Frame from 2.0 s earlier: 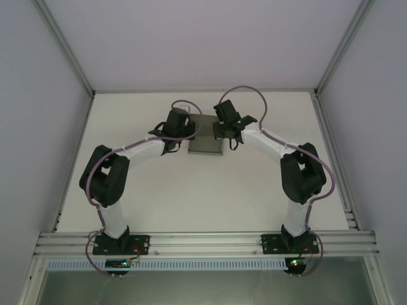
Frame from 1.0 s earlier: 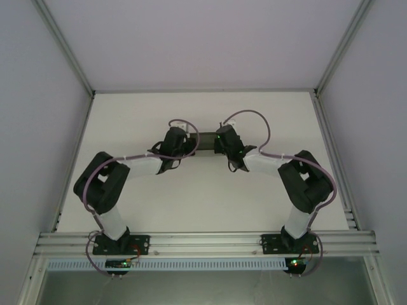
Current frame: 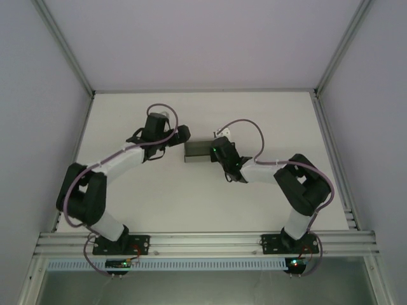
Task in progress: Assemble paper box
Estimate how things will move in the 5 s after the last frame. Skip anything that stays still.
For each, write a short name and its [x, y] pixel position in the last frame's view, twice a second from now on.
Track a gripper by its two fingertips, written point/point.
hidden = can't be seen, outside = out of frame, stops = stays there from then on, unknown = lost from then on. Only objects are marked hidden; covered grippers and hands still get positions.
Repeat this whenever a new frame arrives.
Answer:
gray paper box: [202, 151] [200, 152] [201, 152] [199, 152] [198, 152] [199, 149] [201, 146] [234, 132] [238, 133] [236, 137] [231, 135]
robot's left gripper: [167, 135]/[186, 129] [181, 146]/[194, 141] [182, 147]/[191, 143] [183, 145]/[187, 143] [182, 146]/[185, 143] [181, 145]/[184, 142] [179, 134]/[191, 129] [206, 120]/[223, 138] [215, 130]/[223, 151] [218, 130]/[223, 144] [218, 133]/[221, 141]
robot's right gripper: [218, 143]/[218, 143] [216, 154]/[222, 152] [222, 163]/[243, 158] [225, 151]/[245, 150] [206, 136]/[219, 141] [203, 139]/[209, 143] [208, 133]/[213, 136] [247, 121]/[252, 127] [246, 127]/[249, 135] [244, 129]/[247, 136] [241, 129]/[249, 143]

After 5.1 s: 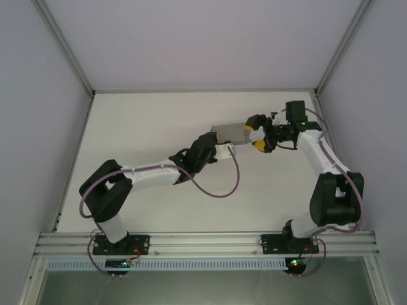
gray paper box: [230, 135] [219, 147] [208, 158] [209, 157] [209, 157] [209, 158] [207, 158] stops
robot's left gripper: [217, 133]/[219, 141] [200, 149]/[203, 157] [196, 157]/[198, 164] [198, 155]/[200, 163] [199, 155]/[201, 163] [199, 155]/[201, 163] [198, 154]/[201, 163] [198, 153]/[201, 162] [200, 150]/[203, 161] [196, 141]/[204, 161] [182, 142]/[188, 150]
robot's right gripper: [244, 126]/[253, 141] [253, 124]/[275, 121] [238, 138]/[256, 126] [229, 144]/[237, 137] [225, 144]/[227, 141] [227, 145]/[227, 145] stops

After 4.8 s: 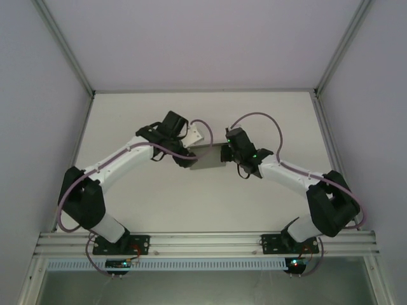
gray paper box: [207, 156] [206, 156] [206, 156] [206, 156] [205, 156] [206, 158] [207, 163] [208, 167] [208, 171] [208, 175] [207, 174]
robot's left gripper: [183, 141]/[193, 156] [186, 146]/[187, 147] [187, 146]/[187, 146] [187, 147]/[187, 147] [187, 146]/[187, 146] [188, 145]/[188, 145] [189, 146]/[189, 146] [191, 152]/[191, 152] [189, 161]/[189, 161] [183, 163]/[190, 165] [177, 164]/[198, 174]
robot's right gripper: [226, 146]/[226, 146] [224, 146]/[224, 146] [224, 146]/[224, 146] [223, 147]/[223, 147] [223, 147]/[223, 147] [223, 148]/[223, 148] [216, 150]/[228, 148] [218, 139]/[233, 137] [226, 150]/[240, 149] [223, 161]/[236, 160] [223, 161]/[236, 161]

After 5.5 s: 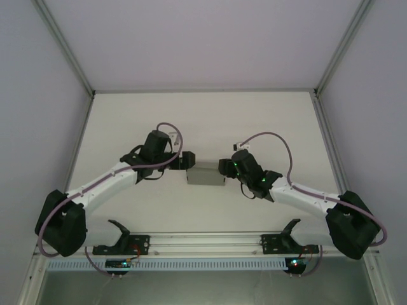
robot's left gripper: [177, 156]/[193, 156] [186, 164]/[191, 163] [187, 164]/[189, 164] [182, 161]/[190, 159] [168, 146]/[188, 144] [138, 156]/[160, 151] [131, 164]/[154, 158] [129, 163]/[151, 157] [129, 163]/[151, 157] [130, 163]/[153, 157] [117, 152]/[138, 143]
robot's right gripper: [222, 161]/[234, 161] [222, 164]/[233, 164] [221, 167]/[226, 167] [218, 167]/[228, 165] [210, 160]/[228, 149] [196, 172]/[209, 154] [203, 178]/[208, 164] [210, 161]/[212, 145] [209, 171]/[209, 153] [212, 193]/[215, 170] [240, 143]/[261, 131]

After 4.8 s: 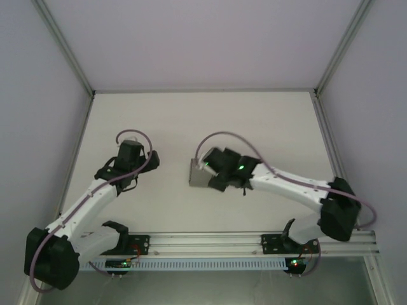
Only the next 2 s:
robot's left gripper: [129, 160]/[151, 154] [101, 146]/[123, 136] [107, 153]/[129, 148] [108, 147]/[130, 143] [108, 147]/[130, 143]
robot's right gripper: [215, 177]/[225, 155] [271, 142]/[295, 141] [269, 141]/[291, 142] [271, 144]/[293, 146] [271, 143]/[293, 145]

